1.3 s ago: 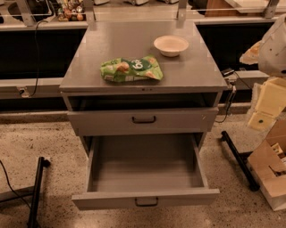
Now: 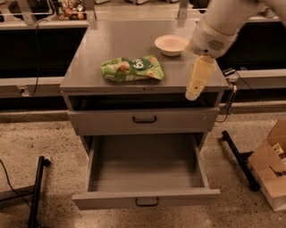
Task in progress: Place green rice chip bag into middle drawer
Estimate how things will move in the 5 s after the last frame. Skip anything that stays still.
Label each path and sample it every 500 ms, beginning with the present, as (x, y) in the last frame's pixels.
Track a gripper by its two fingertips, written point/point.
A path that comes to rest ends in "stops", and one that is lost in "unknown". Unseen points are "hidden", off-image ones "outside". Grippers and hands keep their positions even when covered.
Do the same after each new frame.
green rice chip bag: (131, 69) (131, 69) (131, 69) (131, 69) (131, 69) (131, 69) (130, 70) (129, 70) (129, 65) (132, 73) (132, 78)
robot gripper: (191, 98)/(187, 48) (170, 87)/(167, 47) (158, 82)/(155, 45) (151, 82)/(148, 44) (146, 80)/(143, 43) (141, 80)/(139, 46) (138, 78)/(136, 56) (136, 73)/(133, 62) (137, 61)/(135, 52) (140, 67)/(137, 57) (140, 72)/(137, 62)

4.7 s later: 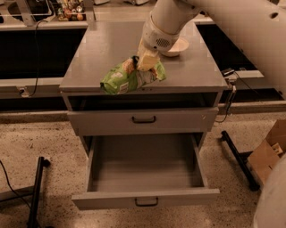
green rice chip bag: (133, 76) (132, 79) (136, 97) (140, 117) (141, 126) (145, 144) (148, 151) (149, 154) (147, 155) (146, 157) (151, 164)
robot gripper: (141, 69)/(138, 59) (139, 73)/(137, 63) (142, 92)/(140, 82) (146, 113)/(144, 104) (147, 122)/(146, 114) (149, 141)/(149, 133) (153, 149)/(153, 142) (154, 153)/(155, 146) (152, 154)/(154, 147) (151, 156)/(153, 149) (149, 160)/(152, 148)

